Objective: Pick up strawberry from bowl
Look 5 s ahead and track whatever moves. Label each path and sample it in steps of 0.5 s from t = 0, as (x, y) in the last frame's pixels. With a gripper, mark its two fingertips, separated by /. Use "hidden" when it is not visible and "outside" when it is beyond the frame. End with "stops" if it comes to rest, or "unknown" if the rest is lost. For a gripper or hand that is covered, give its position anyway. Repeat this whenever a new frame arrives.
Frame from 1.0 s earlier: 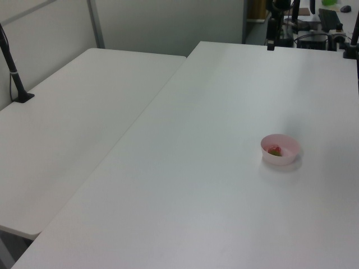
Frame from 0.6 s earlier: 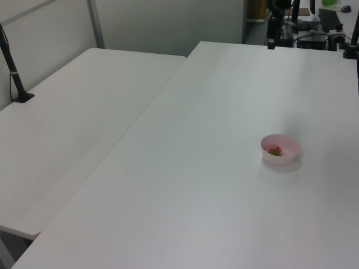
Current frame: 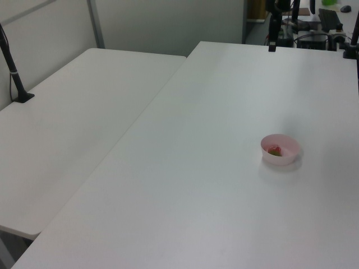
red strawberry: (274, 151) (274, 151) (274, 151) (274, 151) (274, 151) (274, 151) (272, 151) (272, 151) (271, 148) (267, 119) (262, 92)
gripper: (274, 42)/(272, 52) (278, 65)/(283, 76) (284, 100)/(294, 111) (279, 128)/(288, 142) (275, 140)/(284, 154) (275, 144)/(283, 158) (276, 148)/(284, 160) (277, 151)/(282, 158) (276, 150)/(281, 157) (273, 121)/(277, 127) (266, 93)/(268, 98)

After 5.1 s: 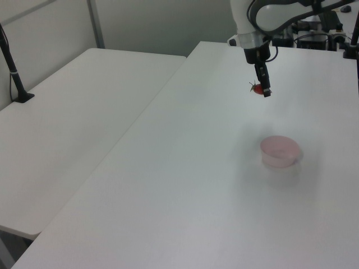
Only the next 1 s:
red strawberry: (261, 89) (251, 100) (251, 111)
gripper: (266, 92)/(267, 97) (256, 103)/(257, 108) (254, 106)/(255, 118)

